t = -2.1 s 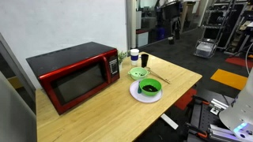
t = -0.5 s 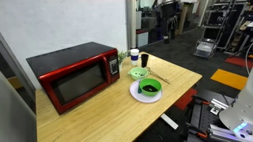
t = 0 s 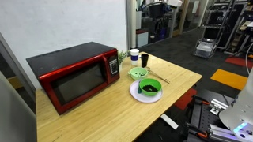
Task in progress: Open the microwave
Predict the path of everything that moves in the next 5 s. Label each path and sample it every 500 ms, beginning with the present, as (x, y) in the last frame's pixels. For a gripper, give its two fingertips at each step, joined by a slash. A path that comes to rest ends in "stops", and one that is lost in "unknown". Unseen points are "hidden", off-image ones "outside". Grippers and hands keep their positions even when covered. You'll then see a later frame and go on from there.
gripper: (158, 39)/(153, 42) (145, 44)/(140, 48) (143, 45)/(138, 49) (141, 45)/(136, 49) (133, 57)/(127, 61) (125, 62)/(119, 68) (119, 60)/(113, 65) (114, 57)/(106, 62) (110, 57)/(102, 61) (110, 58)/(102, 63) (111, 59)/(103, 64)

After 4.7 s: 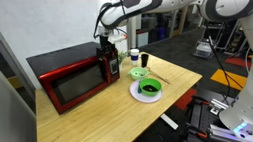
red microwave door: (77, 82) (77, 82) (77, 82) (77, 82) (77, 82) (78, 82) (79, 84) (80, 86) stops
gripper: (111, 59)/(103, 63) (112, 60)/(104, 65) (110, 63)/(105, 66) (108, 65)/(106, 66) (109, 65)/(106, 66) (109, 65)/(107, 67) (111, 67)/(109, 69) (115, 71)/(112, 72) (125, 78)/(121, 81) (136, 77)/(130, 86) (130, 75)/(124, 84)

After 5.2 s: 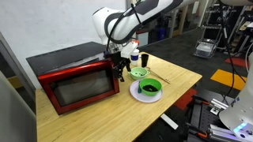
gripper: (129, 71)/(123, 81) (135, 56)/(132, 65) (142, 30)/(145, 35) (136, 34)/(141, 37) (128, 44)/(135, 45) (125, 44)/(132, 45) (125, 44)/(133, 44) (123, 49)/(133, 47) (110, 58)/(120, 58) (108, 66)/(119, 65) (108, 71)/(119, 69)

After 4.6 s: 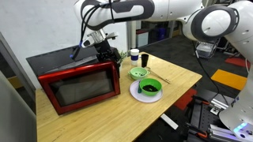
red microwave door: (81, 88) (82, 89) (82, 91) (83, 92) (83, 94) (83, 98) (80, 106) (78, 110) stops
gripper: (108, 68)/(119, 67) (108, 71)/(119, 70) (108, 71)/(120, 71) (107, 72)/(121, 73) (108, 74)/(121, 76) (110, 80)/(125, 83) (110, 88)/(128, 90) (110, 74)/(130, 76) (117, 42)/(133, 46) (118, 33)/(126, 36) (120, 37)/(123, 41)

